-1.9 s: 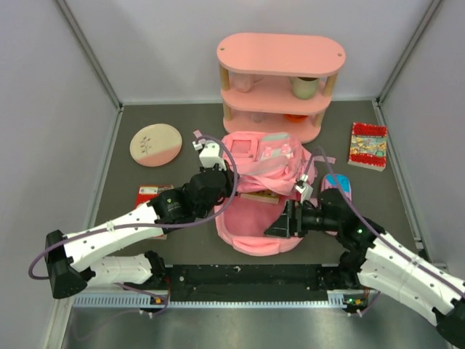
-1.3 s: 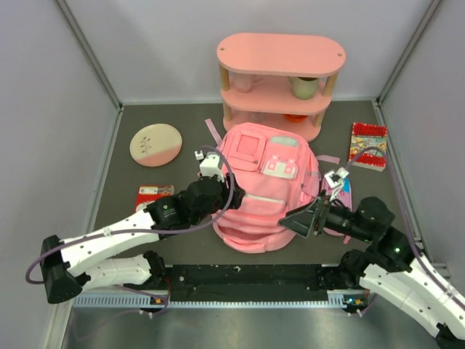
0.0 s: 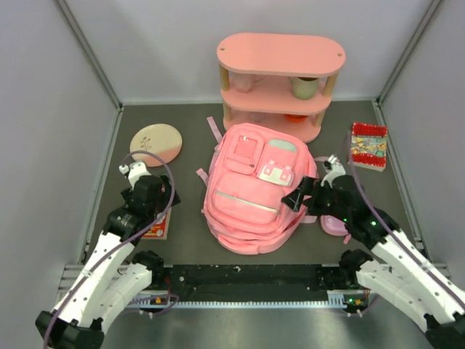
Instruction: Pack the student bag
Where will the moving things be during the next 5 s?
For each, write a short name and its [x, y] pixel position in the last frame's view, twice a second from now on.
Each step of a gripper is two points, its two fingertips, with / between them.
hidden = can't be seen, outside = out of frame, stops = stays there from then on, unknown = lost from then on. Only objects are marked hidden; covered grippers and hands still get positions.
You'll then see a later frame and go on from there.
red book with white speech bubbles: [152, 212] [152, 212] [152, 212] [152, 212] [152, 212] [152, 212] [159, 213] [169, 216] [175, 217] [180, 218] [179, 205]
robot's left gripper: [149, 204]/[173, 193] [128, 204]/[147, 186] [132, 209]/[149, 192] [147, 205]/[163, 189] [153, 213]/[168, 197] [125, 202]/[143, 185] [139, 207]/[153, 190] [154, 215]/[165, 199] [158, 217]/[169, 202] [157, 216]/[168, 200] [129, 189]/[146, 172]
robot's right gripper: [282, 199]/[302, 202] [237, 207]/[256, 205] [202, 205]/[221, 203] [186, 209]/[204, 209] [175, 218]/[191, 218] [176, 221]/[193, 222] [171, 221]/[188, 221] [172, 221]/[189, 222] [177, 223]/[187, 223] [182, 223]/[182, 223] [179, 210]/[179, 210]

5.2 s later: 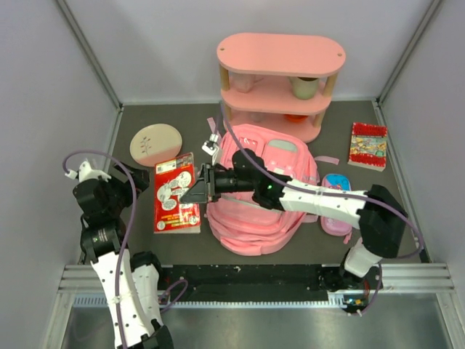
red book with white speech bubbles: [177, 194] [225, 198] [232, 218] [226, 221] [223, 220] [230, 215] [239, 237] [242, 239] [244, 237] [248, 228] [252, 213]
robot's left gripper: [131, 187]/[147, 170] [169, 185]/[180, 177] [203, 224]/[214, 218] [211, 225]/[221, 220] [214, 222]/[215, 222] [220, 214]/[221, 215] [229, 235]/[229, 236] [232, 234]/[232, 236] [234, 231]/[234, 233] [236, 220]/[237, 227] [228, 196]/[236, 208]
robot's right gripper: [181, 200]/[181, 200] [227, 205]/[227, 205] [238, 225]/[238, 225] [233, 228]/[233, 228] [231, 224]/[237, 227] [264, 198]/[281, 193] [254, 207]/[267, 191] [269, 199]/[286, 184] [259, 217]/[267, 199] [256, 217]/[256, 215] [262, 201]/[262, 200]

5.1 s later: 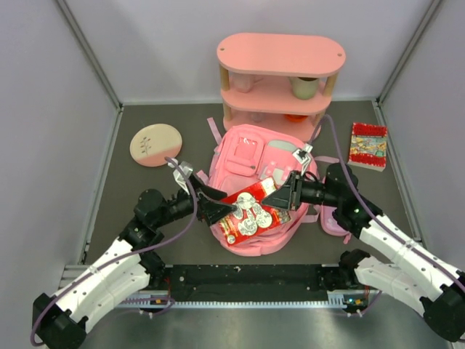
red book with white speech bubbles: [252, 212] [253, 207] [250, 197] [250, 193] [241, 193] [210, 187] [186, 188] [174, 194] stops
robot's left gripper: [228, 195]/[236, 207] [226, 188]/[234, 201] [235, 200]/[237, 211] [229, 196]/[230, 203] [231, 197]/[231, 198] [215, 194]/[216, 194] [168, 198]/[170, 196] [166, 202]/[168, 201] [166, 203]/[168, 201] [166, 203]/[169, 202] [162, 205]/[165, 203]
robot's right gripper: [262, 200]/[262, 199] [264, 196]/[264, 195] [265, 186]/[265, 185] [266, 183]/[266, 183] [266, 185]/[266, 184] [270, 185]/[282, 187] [255, 230]/[263, 224] [231, 244]/[240, 233] [229, 240]/[232, 236] [231, 235]/[231, 235] [232, 218]/[232, 218]

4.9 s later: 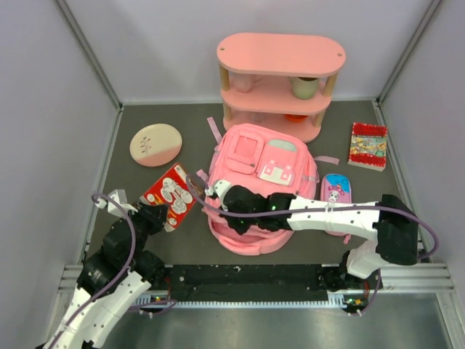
red book with white speech bubbles: [171, 197] [176, 192] [190, 196] [208, 202] [224, 204] [233, 195] [243, 191] [249, 183] [255, 177] stops
robot's left gripper: [164, 205]/[166, 204] [163, 205]/[165, 204] [179, 211]/[180, 211] [205, 227]/[206, 226] [211, 207]/[211, 205] [223, 200]/[223, 198] [239, 195]/[240, 193] [247, 185]/[247, 183] [259, 175]/[259, 173] [263, 177]/[265, 169] [262, 186]/[268, 170]
robot's right gripper: [230, 224]/[230, 224] [234, 184]/[234, 184] [239, 162]/[239, 162] [238, 163]/[238, 163] [238, 165]/[238, 165] [236, 166]/[236, 166] [239, 165]/[239, 165] [245, 161]/[245, 161] [240, 169]/[240, 169] [237, 170]/[237, 170] [236, 162]/[236, 162]

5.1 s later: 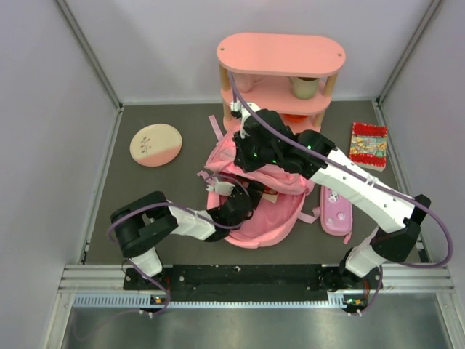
robot's left gripper: [263, 188]/[269, 172] [260, 195]/[269, 180] [262, 191]/[271, 176] [259, 194]/[268, 180] [258, 200]/[270, 188] [233, 218]/[249, 214] [200, 205]/[221, 200] [216, 189]/[242, 191] [249, 170]/[270, 175] [265, 178]/[283, 184] [268, 179]/[284, 185]
robot's right gripper: [236, 161]/[236, 161] [235, 160]/[235, 160] [235, 160]/[235, 160] [235, 160]/[235, 160] [235, 159]/[235, 159] [239, 178]/[239, 178] [244, 199]/[259, 195] [323, 150]/[346, 162] [367, 154]/[382, 171] [378, 147]/[391, 162] [373, 149]/[384, 161]

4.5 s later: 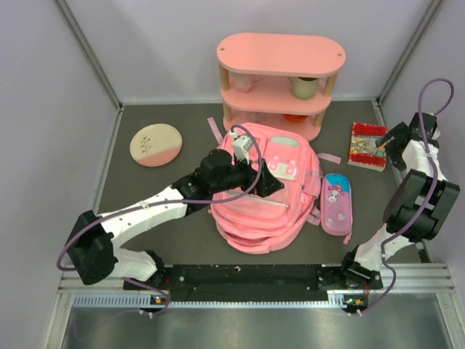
colourful book with red borders: [368, 146] [368, 146] [368, 146] [368, 146] [366, 145] [364, 144] [359, 139] [356, 136] stops
robot's right gripper: [377, 147]/[391, 162] [373, 149]/[384, 161] [373, 148]/[386, 161] [373, 148]/[385, 160] [371, 150]/[380, 160] [368, 152]/[375, 160] [364, 143]/[369, 150] [360, 147]/[362, 150] [360, 149]/[360, 149] [364, 161]/[365, 163] [362, 111]/[376, 121]

